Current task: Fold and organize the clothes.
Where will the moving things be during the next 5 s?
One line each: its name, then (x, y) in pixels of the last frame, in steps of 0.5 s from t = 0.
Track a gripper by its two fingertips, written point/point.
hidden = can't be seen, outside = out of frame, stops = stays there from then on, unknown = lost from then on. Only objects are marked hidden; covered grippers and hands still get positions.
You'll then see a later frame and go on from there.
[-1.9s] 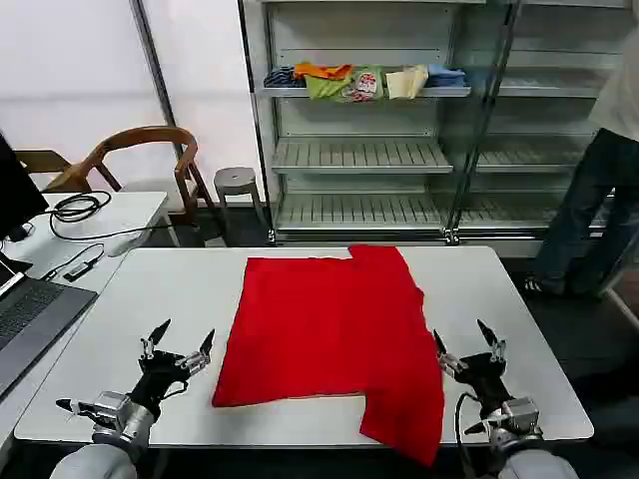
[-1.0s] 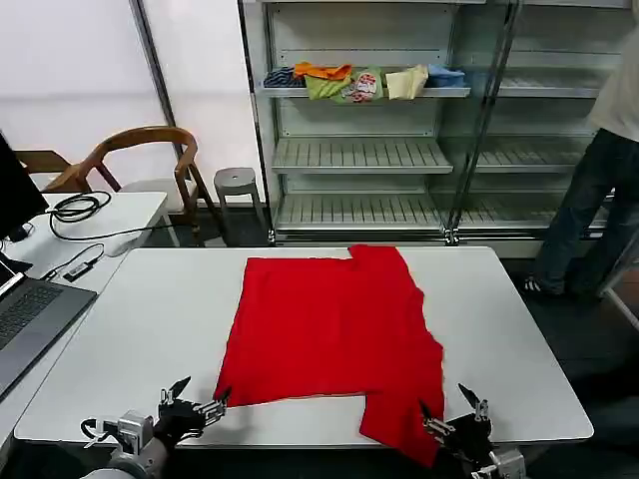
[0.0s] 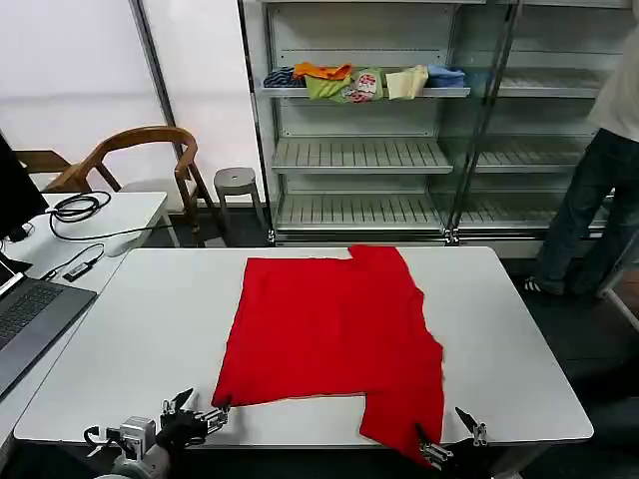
red t-shirt: (333, 334) (333, 334) (334, 334) (334, 327) (333, 319) (331, 313) (329, 309) stops
robot's left gripper: (211, 390)/(212, 390) (216, 394)/(216, 394) (226, 389)/(227, 390) (223, 363)/(223, 364) (226, 344)/(227, 344) (228, 322)/(229, 322) (228, 315)/(229, 315) (213, 314)/(242, 313) (200, 311)/(229, 310) (212, 331)/(243, 332) (210, 341)/(241, 342)
robot's right gripper: (434, 420)/(434, 420) (431, 422)/(431, 422) (425, 407)/(425, 407) (428, 372)/(428, 372) (421, 336)/(421, 336) (409, 311)/(409, 311) (395, 310)/(414, 303) (393, 306)/(422, 297) (407, 306)/(438, 298) (423, 329)/(455, 323) (425, 335)/(458, 330)

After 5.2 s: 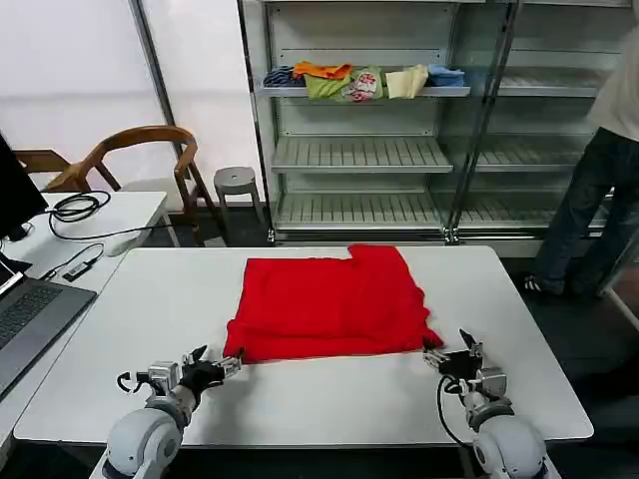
red t-shirt: (330, 307) (330, 307) (330, 307) (333, 315) (334, 327) (333, 345) (333, 351) stops
robot's left gripper: (209, 344)/(240, 344) (227, 348)/(227, 348) (230, 350)/(231, 350) (231, 354)/(231, 354) (226, 370)/(227, 370) (218, 386)/(219, 386) (196, 389)/(231, 393) (200, 367)/(235, 371) (214, 322)/(247, 325) (229, 295)/(259, 298) (237, 283)/(266, 286)
robot's right gripper: (421, 334)/(453, 329) (423, 337)/(423, 337) (421, 338)/(421, 338) (425, 343)/(425, 343) (432, 368)/(432, 368) (434, 390)/(434, 390) (418, 400)/(453, 391) (422, 365)/(458, 357) (408, 319)/(441, 312) (402, 284)/(432, 279) (393, 269)/(420, 265)

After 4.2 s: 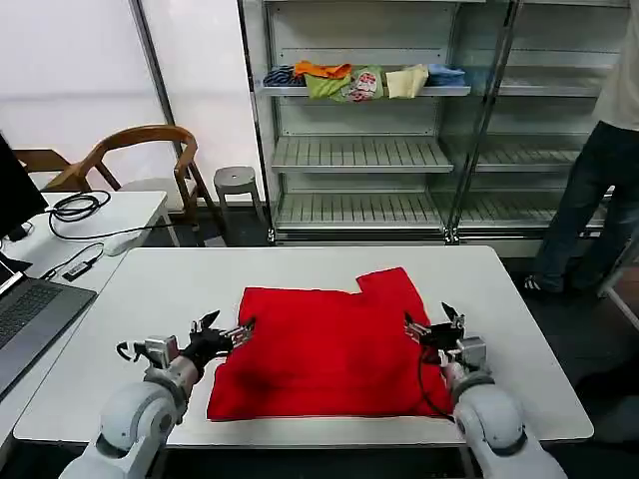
robot's left gripper: (221, 310)/(253, 313) (234, 290)/(264, 292) (237, 281)/(265, 283) (235, 285)/(262, 287) (232, 286)/(259, 287) (245, 289)/(246, 289) (248, 292)/(249, 292) (249, 290)/(249, 290) (244, 285)/(245, 285) (241, 294)/(242, 294) (236, 306)/(237, 306)
robot's right gripper: (405, 301)/(437, 295) (400, 278)/(429, 273) (390, 265)/(417, 262) (386, 266)/(412, 264) (386, 268)/(412, 266) (397, 272)/(397, 272) (395, 273)/(395, 273) (399, 273)/(399, 273) (403, 271)/(403, 271) (407, 277)/(407, 277) (412, 293)/(412, 293)

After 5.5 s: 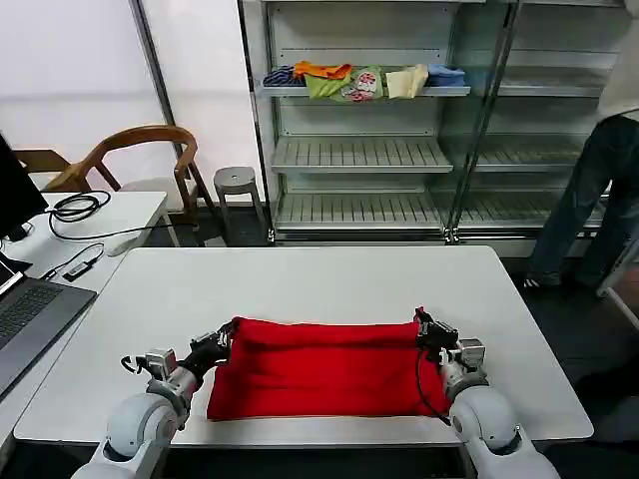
robot's left gripper: (235, 318)/(236, 318) (234, 328)/(235, 328) (234, 333)/(235, 333) (231, 341)/(232, 342) (217, 352)/(247, 357) (208, 344)/(241, 347) (209, 354)/(244, 352) (206, 357)/(241, 353) (227, 361)/(228, 361) (236, 364)/(237, 364) (236, 363)/(237, 363)
robot's right gripper: (417, 312)/(417, 312) (420, 317)/(420, 317) (420, 321)/(420, 321) (421, 325)/(421, 325) (408, 335)/(439, 330) (430, 323)/(463, 320) (443, 328)/(480, 325) (443, 330)/(480, 326) stops

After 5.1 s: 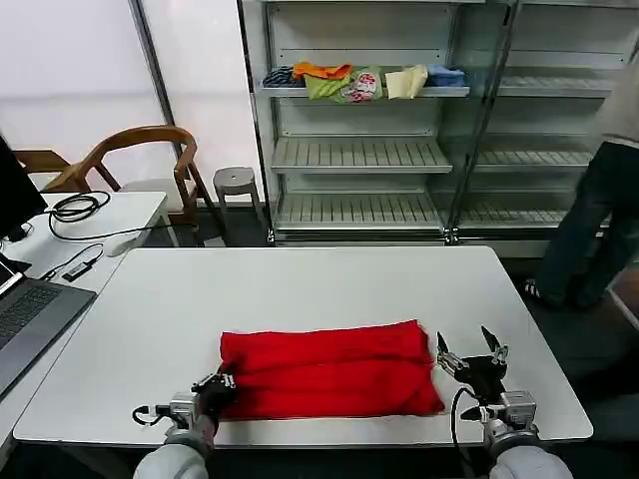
red t-shirt: (326, 372) (263, 369) (266, 367) (269, 365) stops
robot's left gripper: (232, 360)/(233, 360) (171, 346)/(172, 346) (132, 325)/(133, 325) (206, 322)/(207, 322) (263, 329)/(263, 329) (264, 329)/(299, 333) (287, 323)/(322, 326) (254, 304)/(290, 308) (206, 332)/(241, 331) (211, 347)/(245, 345) (209, 351)/(243, 349)
robot's right gripper: (440, 332)/(478, 327) (437, 328)/(475, 324) (442, 328)/(480, 324) (454, 331)/(494, 327) (465, 335)/(504, 331) (466, 332)/(506, 328) (463, 328)/(502, 324) (458, 321)/(497, 317) (460, 321)/(500, 318) stops

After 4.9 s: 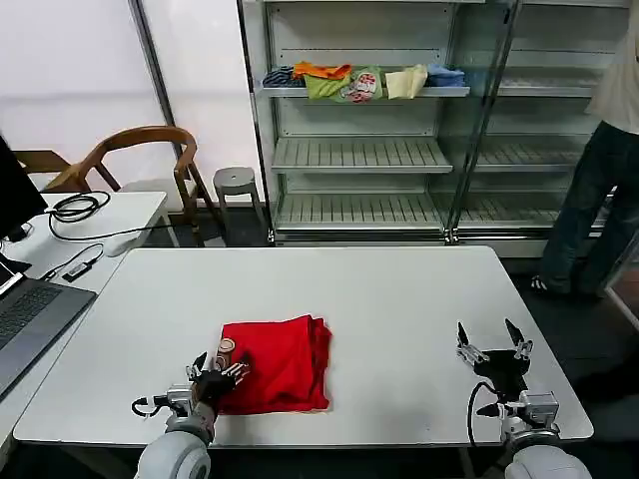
red t-shirt: (272, 366) (272, 366) (270, 363) (283, 362) (270, 361) (187, 355) (161, 362) (183, 360) (251, 351) (281, 348) (301, 349)
robot's left gripper: (210, 349)/(243, 347) (226, 353)/(227, 353) (230, 356)/(232, 356) (241, 349)/(241, 349) (251, 335)/(251, 334) (166, 325)/(166, 325) (88, 300)/(89, 300) (228, 343)/(229, 343) (294, 329)/(295, 330) (297, 315)/(332, 317) (320, 297)/(355, 293)
robot's right gripper: (462, 323)/(502, 320) (459, 324)/(499, 321) (459, 323)/(498, 321) (457, 324)/(496, 321) (457, 325)/(496, 321) (445, 319)/(483, 315) (445, 316)/(483, 312) (458, 322)/(498, 319) (469, 321)/(509, 319) stops

